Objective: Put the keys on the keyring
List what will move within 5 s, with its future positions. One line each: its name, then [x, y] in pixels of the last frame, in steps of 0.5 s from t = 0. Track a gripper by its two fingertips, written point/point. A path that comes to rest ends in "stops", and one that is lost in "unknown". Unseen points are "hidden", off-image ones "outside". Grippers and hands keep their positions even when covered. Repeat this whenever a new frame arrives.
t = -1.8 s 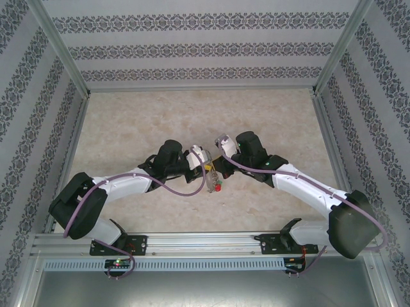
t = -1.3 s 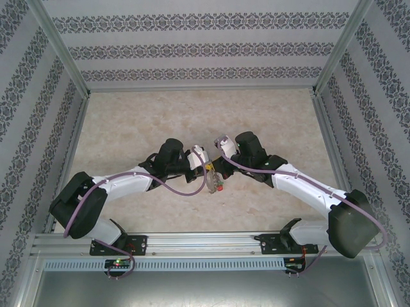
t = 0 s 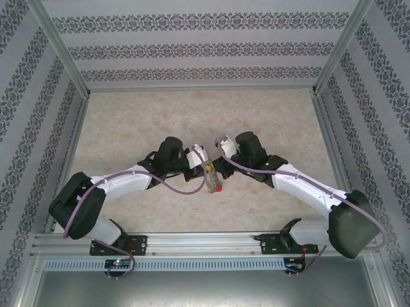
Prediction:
key with red tag: [218, 187] [221, 186] [220, 186] [220, 186] [220, 185] [221, 184] [228, 178] stops

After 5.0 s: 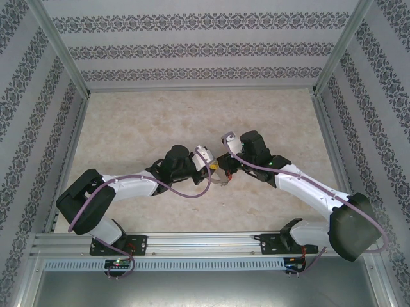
key with red tag: [229, 177] [227, 181] [227, 181] [228, 180] [228, 180] [227, 181] [226, 184] stops
robot's right gripper: [217, 160]/[217, 160] [217, 160]/[217, 160] [217, 160]/[217, 160] [218, 160]/[218, 160] [220, 159]/[220, 159] [221, 159]/[221, 159] [220, 160]/[221, 160] [218, 162]/[218, 162] [219, 163]/[219, 162] [225, 164]/[225, 163] [224, 163]/[224, 163]

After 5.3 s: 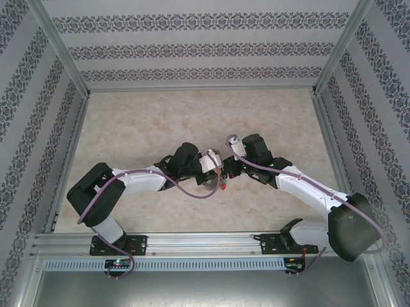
black-headed key: [224, 168] [220, 169] [217, 168] [215, 169] [215, 169] [215, 169] [215, 169] [214, 169] [215, 169] stops
key with red tag: [223, 186] [220, 187] [215, 187] [213, 190] [217, 190] [219, 189] [219, 189] [218, 189] [217, 189] stops
key with green tag: [224, 182] [220, 182] [217, 184] [217, 187] [219, 185] [220, 184] [220, 185] [219, 185] [219, 184] stops
robot's left gripper: [218, 166]/[220, 171] [213, 165]/[216, 172] [209, 161]/[212, 169] [209, 162]/[211, 170] [210, 165]/[212, 172] [212, 166]/[212, 171] [212, 169]/[213, 169] [212, 169]/[212, 169] [211, 167]/[211, 168] stops
robot's right gripper: [222, 164]/[222, 164] [220, 164]/[220, 164] [215, 164]/[216, 163] [213, 165]/[213, 165] [213, 165]/[213, 165] [213, 165]/[213, 165] [213, 165]/[213, 165] [212, 166]/[213, 166] [213, 165]/[214, 164] [217, 166]/[218, 166] [217, 164]/[217, 164]

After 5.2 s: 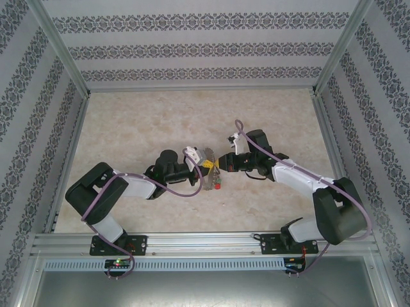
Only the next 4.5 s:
large metal keyring: [211, 169] [214, 168] [216, 165] [218, 163] [219, 164] [223, 166] [223, 171] [223, 179] stops
black-headed key: [217, 166] [219, 163] [222, 160] [223, 158] [225, 161] [232, 164] [234, 169] [235, 181] stops
key with red tag: [218, 185] [225, 179] [228, 177] [230, 176] [228, 180] [234, 179] [244, 181] [243, 196] stops
key with green tag: [218, 181] [226, 175] [229, 171] [230, 170] [230, 174] [234, 175] [239, 178] [238, 188] stops
robot's left gripper: [213, 165]/[213, 165] [215, 161]/[215, 161] [216, 159]/[216, 159] [219, 157]/[219, 158] [218, 160]/[219, 161] [210, 154]/[214, 164] [203, 148]/[209, 158] [191, 143]/[202, 156] [126, 136]/[149, 139] [124, 147]/[145, 149]
robot's right gripper: [217, 164]/[217, 164] [218, 160]/[218, 160] [219, 157]/[219, 157] [221, 152]/[222, 152] [220, 157]/[220, 157] [232, 156]/[233, 156] [236, 161]/[236, 161] [244, 173]/[253, 175] [263, 152]/[282, 152] [264, 142]/[285, 142]

